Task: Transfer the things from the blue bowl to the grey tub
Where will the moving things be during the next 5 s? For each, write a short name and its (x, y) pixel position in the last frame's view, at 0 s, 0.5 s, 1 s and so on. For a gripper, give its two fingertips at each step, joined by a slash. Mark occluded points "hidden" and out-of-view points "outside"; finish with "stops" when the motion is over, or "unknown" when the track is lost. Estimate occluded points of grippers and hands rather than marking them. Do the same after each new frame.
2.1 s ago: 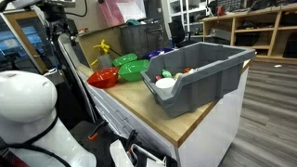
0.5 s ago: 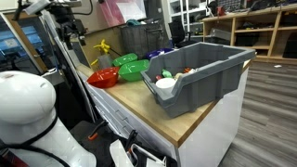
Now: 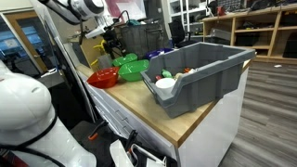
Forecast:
blue bowl: (159, 56) (159, 56) (159, 56) (159, 56) (159, 56) (159, 56) (159, 56) (159, 56) (158, 53) (158, 47) (158, 42)
white plush toy: (162, 54) (162, 54) (162, 54) (162, 54) (162, 54) (162, 54) (162, 54) hidden hidden hidden (164, 43)
gripper: (125, 57)/(114, 59) (138, 54)/(129, 55) (148, 49)/(139, 49) (150, 50)/(141, 51) (151, 52)/(142, 53) (153, 55)/(144, 58) (149, 57)/(145, 58) (147, 56)/(147, 56) (146, 55)/(146, 55) (147, 49)/(147, 50) (146, 41)/(146, 41)

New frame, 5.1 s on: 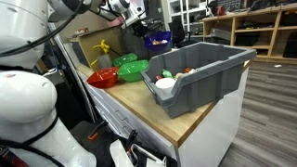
blue bowl: (158, 41) (154, 35) (152, 25) (155, 21) (158, 28) (158, 32) (157, 32) (157, 32) (154, 32) (150, 30) (146, 29)
yellow plush duck: (155, 44) (151, 38) hidden hidden (148, 34) (147, 35) (146, 36) (146, 36) (143, 36) (139, 36) (135, 36)
white plush toy: (164, 43) (161, 37) hidden hidden (162, 33) (161, 34) (160, 35) (160, 35) (157, 36) (153, 37) (149, 39)
brown plush toy: (158, 43) (155, 37) hidden hidden (156, 32) (155, 33) (154, 34) (154, 34) (152, 34) (148, 33) (145, 32)
gripper: (146, 40)/(146, 40) (142, 34)/(142, 34) (139, 22)/(138, 22) (140, 16)/(139, 16) (144, 23)/(143, 23) (143, 27)/(143, 27) (143, 27)/(143, 27) (143, 27)/(143, 27) (143, 28)/(143, 28) (138, 28)/(137, 28) (137, 18)/(136, 18)

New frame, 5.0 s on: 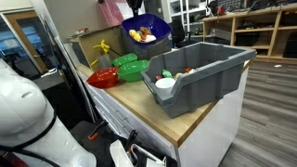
blue bowl: (146, 29) (148, 30) (149, 26) (150, 23) (152, 20) (159, 19) (162, 19) (161, 17) (159, 17) (157, 16) (160, 14)
yellow plush duck: (135, 36) (137, 37) (138, 35) (137, 31) (139, 29) (146, 30) (152, 33) (155, 34) (153, 33) (151, 33) (172, 77)
white plush toy: (149, 39) (150, 41) (151, 40) (150, 38) (152, 36) (159, 36) (162, 35) (162, 34) (159, 33) (157, 32) (160, 32)
brown plush toy: (145, 32) (147, 33) (149, 31) (150, 28) (154, 26) (160, 25) (164, 25) (164, 24) (162, 23) (160, 23) (169, 24)
grey plush toy: (139, 33) (141, 33) (142, 30) (142, 27) (143, 24) (148, 24) (150, 23) (149, 22) (148, 20) (146, 18) (150, 33)
gripper: (137, 18)/(136, 18) (141, 15)/(140, 14) (144, 11)/(144, 11) (144, 5)/(144, 4) (148, 1)/(148, 1) outside outside outside outside outside outside

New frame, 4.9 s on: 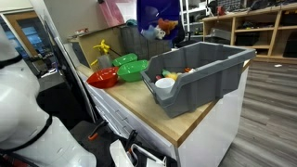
blue bowl: (158, 15) (163, 12) (165, 6) (165, 4) (165, 1) (162, 4) (152, 11) (140, 22) (134, 34) (134, 41) (139, 43)
white plush toy: (159, 32) (163, 30) (164, 23) (174, 47) (184, 71) stops
brown plush toy: (167, 25) (172, 22) (174, 14) (182, 43) (191, 71) stops
gripper: outside outside outside outside outside outside outside (135, 6)/(134, 6) (128, 20)/(127, 20) (126, 35)/(125, 35) (126, 42)/(126, 42)

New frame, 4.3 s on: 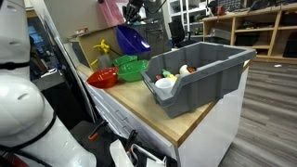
blue bowl: (132, 40) (137, 42) (141, 44) (146, 46) (153, 47) (157, 49) (159, 52) (158, 54) (156, 56) stops
gripper: (126, 28)/(126, 28) (126, 40)/(126, 40) (126, 39)/(126, 39) (135, 36)/(135, 36) (143, 41)/(143, 41) (145, 42)/(145, 42) (149, 46)/(148, 46) (148, 48)/(147, 48) (146, 51)/(143, 51) (148, 46)/(139, 45) (142, 34)/(130, 32)

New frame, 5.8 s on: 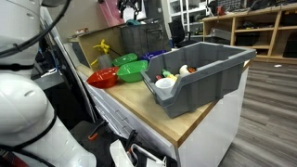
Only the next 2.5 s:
gripper: (135, 20)/(122, 19) (126, 10)/(113, 11) (119, 9)/(104, 10) (116, 24)/(102, 24) (121, 41)/(109, 40) (123, 45)/(111, 43)

